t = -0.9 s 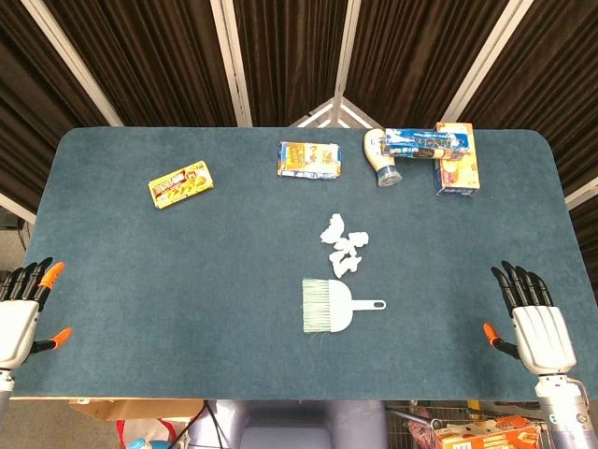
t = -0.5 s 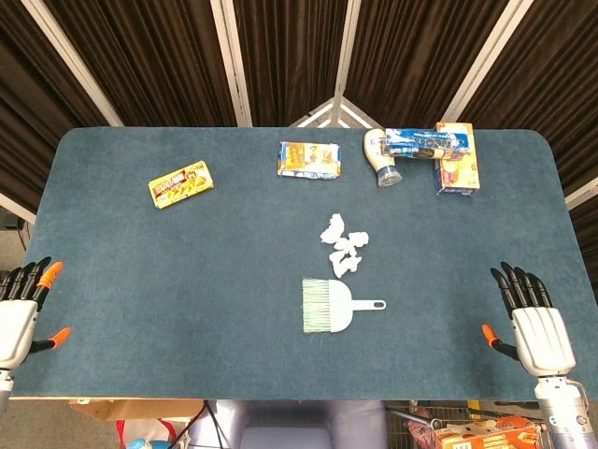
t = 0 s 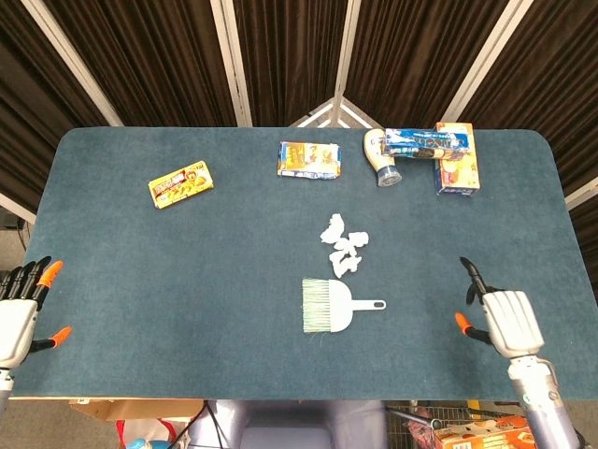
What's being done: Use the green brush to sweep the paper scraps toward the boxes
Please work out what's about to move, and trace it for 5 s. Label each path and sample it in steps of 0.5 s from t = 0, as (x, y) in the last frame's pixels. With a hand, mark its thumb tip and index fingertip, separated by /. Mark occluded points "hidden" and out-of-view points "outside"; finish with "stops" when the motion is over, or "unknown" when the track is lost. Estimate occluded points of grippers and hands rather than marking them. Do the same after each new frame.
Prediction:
green hand brush: (335, 305) (335, 305) (335, 305) (335, 305) (335, 305) (335, 305) (333, 294) (331, 276) (340, 258) (398, 231) (408, 219)
white paper scrap: (333, 229) (333, 229) (333, 229) (333, 229) (333, 229) (333, 229) (333, 229) (333, 229) (335, 227) (358, 217) (366, 215)
white paper scrap: (359, 239) (359, 239) (359, 239) (359, 239) (359, 239) (359, 239) (359, 239) (359, 239) (359, 239) (376, 239) (374, 248)
white paper scrap: (345, 246) (345, 246) (345, 246) (345, 246) (345, 246) (345, 246) (345, 246) (345, 246) hidden (365, 239) (360, 239)
right robot hand: (457, 313)/(462, 258) (402, 313)/(398, 280) (370, 314)/(366, 291) (369, 313)/(366, 293) (369, 312)/(366, 294) (368, 310)/(365, 296) (368, 296)/(365, 282) (366, 276)/(362, 262) (374, 259)/(370, 244) (429, 233)/(426, 217) (446, 221)/(441, 204)

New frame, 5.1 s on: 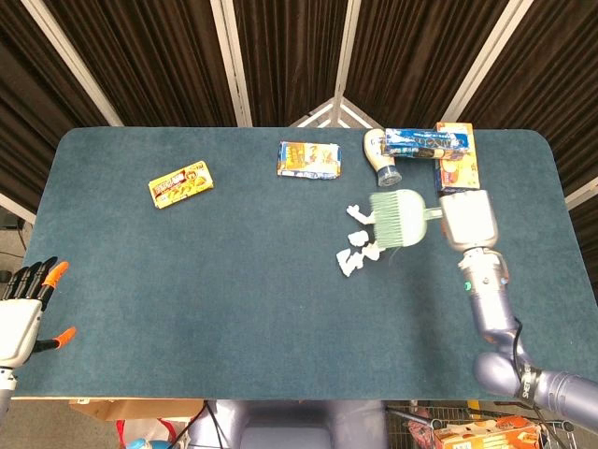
green hand brush: (406, 218) (360, 250) (375, 250) (434, 215) (393, 225) (374, 233) (408, 219) (441, 217) (396, 261) (337, 305) (338, 303)
white paper scrap: (367, 215) (367, 215) (367, 215) (367, 215) (367, 215) (367, 215) (376, 207) (387, 200) (376, 211) stops
white paper scrap: (373, 251) (376, 251) hidden (402, 212) (402, 212) hidden hidden (406, 213) stops
white paper scrap: (359, 239) hidden hidden (364, 239) hidden hidden hidden (390, 224) stops
white paper scrap: (349, 262) hidden hidden (388, 230) hidden (388, 230) hidden (395, 218) stops
right robot hand: (447, 220)/(442, 202) (394, 246)/(387, 228) (405, 250)/(400, 233) (466, 215)/(464, 196) (426, 223)/(422, 205) (400, 230)/(395, 211) (432, 218)/(431, 200) (470, 215)/(468, 196) (435, 262)/(433, 244) (374, 301)/(369, 283) (392, 291)/(381, 255)

